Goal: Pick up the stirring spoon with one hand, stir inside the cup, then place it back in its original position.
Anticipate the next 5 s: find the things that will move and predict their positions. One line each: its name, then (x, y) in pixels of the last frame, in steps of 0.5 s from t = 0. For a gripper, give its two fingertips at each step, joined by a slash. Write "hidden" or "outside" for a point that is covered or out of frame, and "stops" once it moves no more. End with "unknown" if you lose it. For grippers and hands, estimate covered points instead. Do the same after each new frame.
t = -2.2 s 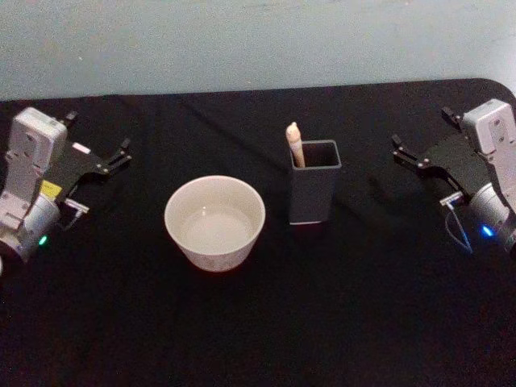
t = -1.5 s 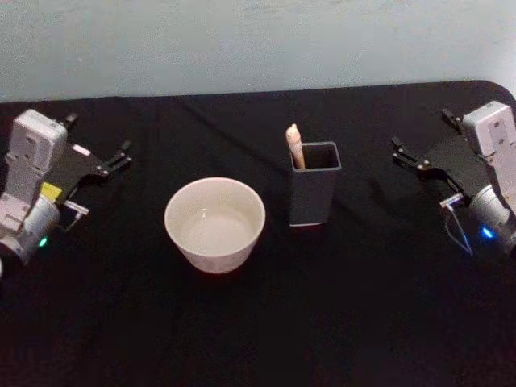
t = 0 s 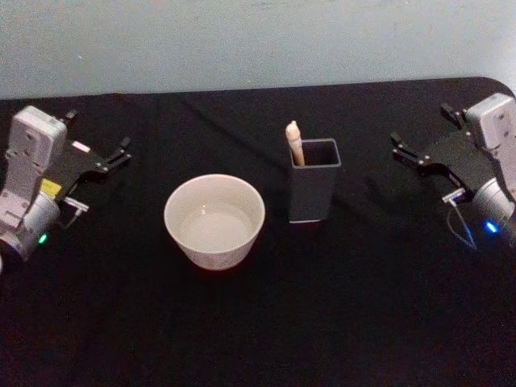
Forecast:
metal spoon with beige handle: (301, 166) (301, 166) (301, 166) (301, 166) (301, 166) (301, 166) (301, 165) (302, 162) (303, 159) (296, 149) (280, 129)
robot's right gripper: (396, 134)/(443, 107) (363, 125)/(407, 93) (306, 156)/(343, 121) (278, 156)/(314, 125) (271, 153)/(308, 122) (272, 152)/(308, 121) (277, 147)/(302, 126) (286, 141)/(295, 133) (289, 138)/(297, 131) (301, 106)/(310, 99) (315, 45)/(325, 39)

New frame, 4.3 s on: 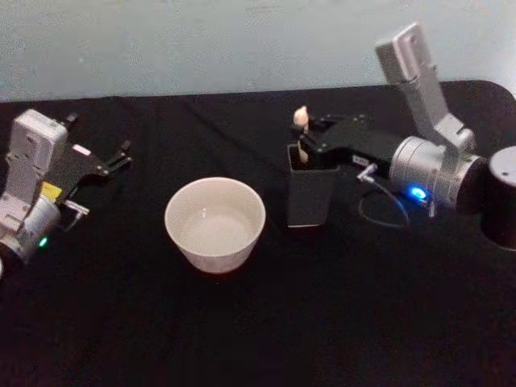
metal spoon with beige handle: (303, 157) (286, 137) (270, 117) (242, 125) (219, 166) (209, 181) (209, 180) (218, 181) (229, 187) (222, 209) (203, 210)
robot's right gripper: (296, 122)/(305, 115) (310, 66)/(320, 60) (300, 32)/(311, 27) (233, 89)/(242, 80) (207, 137)/(216, 129) (197, 152)/(205, 144) (197, 149)/(206, 141) (207, 148)/(216, 140) (224, 156)/(232, 147) (213, 182)/(221, 172) (190, 184)/(198, 174)

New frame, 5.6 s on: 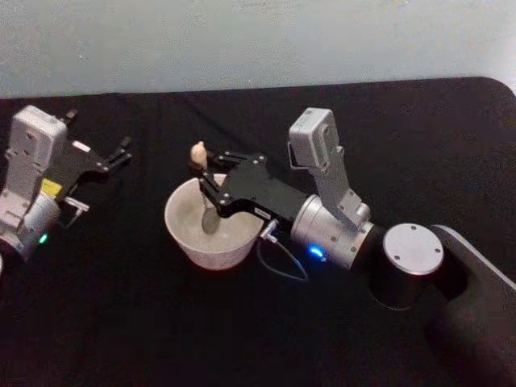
metal spoon with beige handle: (204, 189) (219, 181) (231, 189) (218, 205) (199, 205) (209, 186) (222, 182) (230, 190) (225, 197) (213, 200) (208, 195)
robot's right gripper: (194, 162)/(202, 154) (209, 153)/(218, 145) (222, 162)/(230, 153) (208, 180)/(217, 170) (188, 179)/(196, 170) (197, 155)/(206, 146) (215, 150)/(224, 142) (225, 159)/(234, 151) (223, 177)/(231, 168) (205, 185)/(213, 175) (197, 167)/(206, 159)

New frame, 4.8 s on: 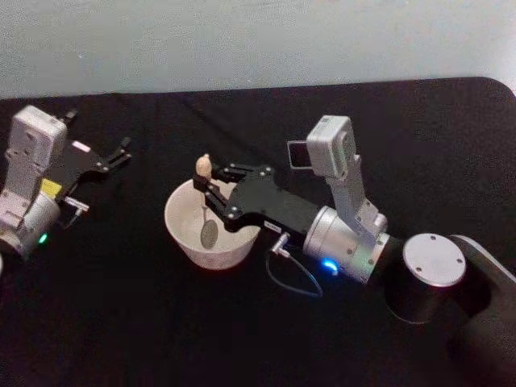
metal spoon with beige handle: (206, 202) (210, 185) (222, 179) (233, 148) (244, 118) (273, 117) (302, 116) (317, 125) (312, 146) (307, 154) (303, 159)
robot's right gripper: (198, 175)/(207, 166) (202, 159)/(211, 150) (214, 153)/(223, 145) (220, 141)/(229, 132) (249, 82)/(259, 74) (309, 42)/(320, 34) (327, 68)/(338, 60) (317, 86)/(328, 79) (310, 110)/(320, 103) (307, 129)/(317, 122) (307, 136)/(317, 129)

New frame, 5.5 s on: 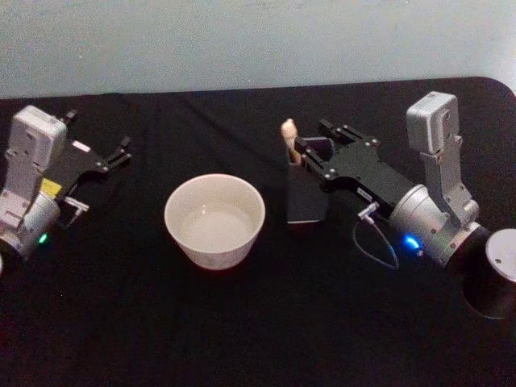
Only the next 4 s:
robot's right gripper: (301, 138)/(322, 124) (292, 145)/(331, 117) (306, 108)/(353, 81) (359, 105)/(407, 86) (356, 143)/(401, 123) stops

